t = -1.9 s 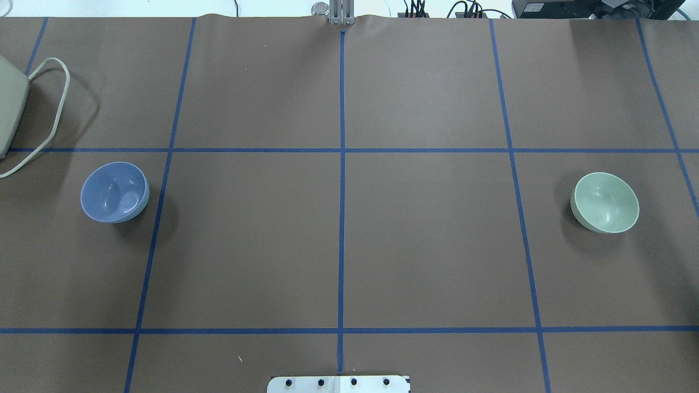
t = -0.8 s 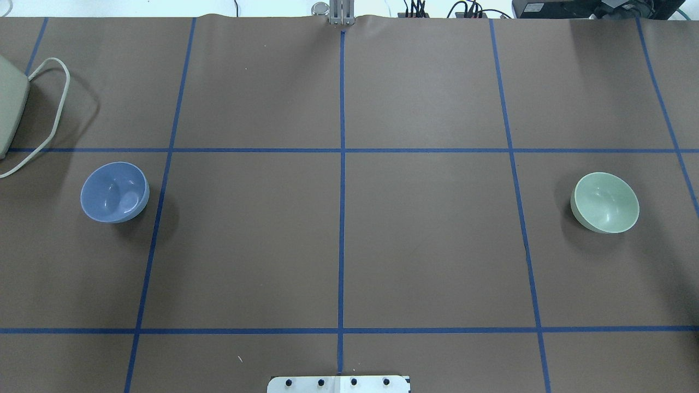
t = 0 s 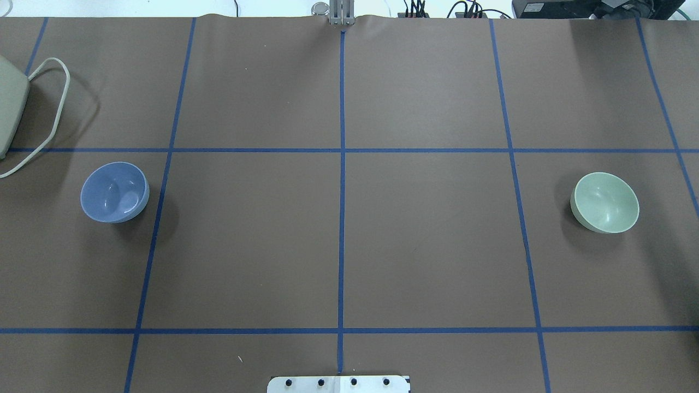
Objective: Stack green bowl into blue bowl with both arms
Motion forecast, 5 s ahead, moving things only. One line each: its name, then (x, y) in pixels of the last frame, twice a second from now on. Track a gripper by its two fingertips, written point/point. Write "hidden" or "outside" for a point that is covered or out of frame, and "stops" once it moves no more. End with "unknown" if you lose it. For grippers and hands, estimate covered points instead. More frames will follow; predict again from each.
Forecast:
blue bowl: (115, 193) (115, 193) (115, 193) (115, 193) (115, 193) (151, 182) (189, 170) (240, 168) (315, 195) (338, 207) (344, 212)
robot's left gripper: outside outside (10, 166)/(50, 169) (45, 184)/(82, 187) (73, 184)/(98, 186) (92, 186)/(95, 186) (110, 172)/(112, 172) (209, 166)/(211, 166) (285, 198)/(287, 198) (309, 210)/(311, 210) (312, 214)/(313, 214)
robot's right gripper: outside (685, 127)/outside (653, 139)/(696, 133) stops

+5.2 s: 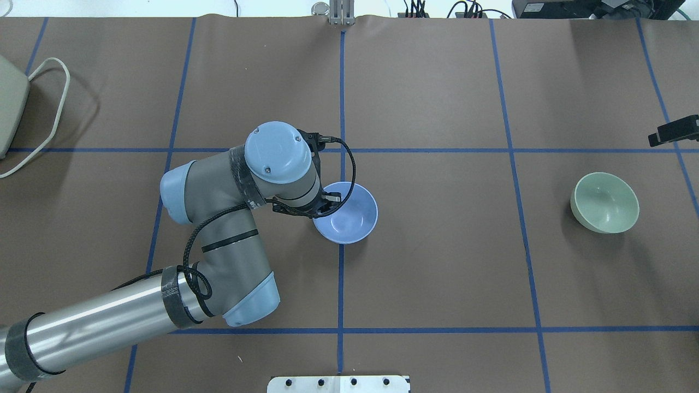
robot's left gripper: (313, 214)/(315, 214) (303, 210)/(328, 209) (220, 180)/(266, 181) (33, 117)/(79, 130) outside outside outside stops
robot's right gripper: (653, 141)/(695, 135) (653, 141)/(696, 136) (654, 144)/(697, 139) (667, 165)/outside (662, 183)/outside (650, 196)/(691, 188) (634, 196)/(673, 187) (624, 201)/(651, 194) (626, 202)/(644, 197) (626, 199)/(639, 196) (626, 195)/(628, 195)

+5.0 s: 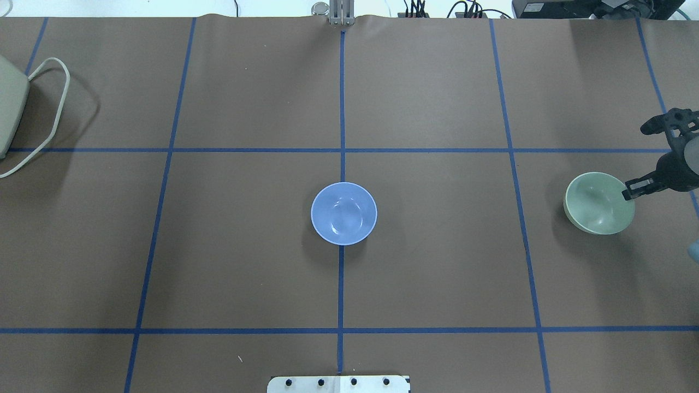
green bowl: (598, 203) (531, 165) (402, 159) (342, 185) (339, 203) (341, 206) (343, 209) stops
robot's right gripper: (625, 195)/(627, 194) (570, 164)/(572, 164) (433, 159)/(435, 160) (372, 196)/(374, 196) (370, 209)/(372, 209) (373, 213)/(375, 213) (375, 214)/(377, 214) (374, 215)/(376, 216) (372, 216)/(374, 217) (370, 217)/(372, 217) (367, 216)/(392, 221)

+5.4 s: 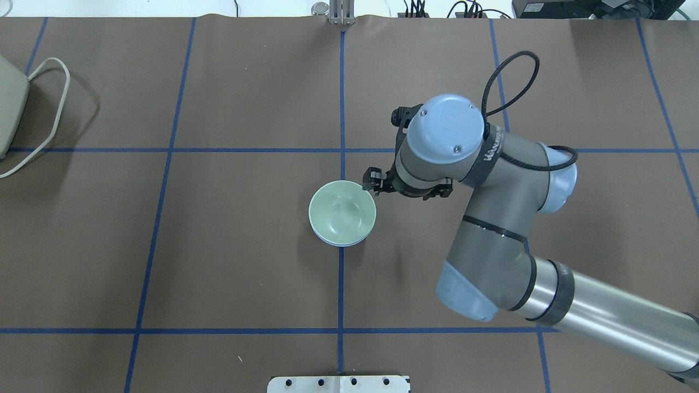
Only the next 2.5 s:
robot's right gripper: (379, 191)/(422, 195) (473, 127)/(518, 125) (633, 123)/(678, 113) outside outside outside

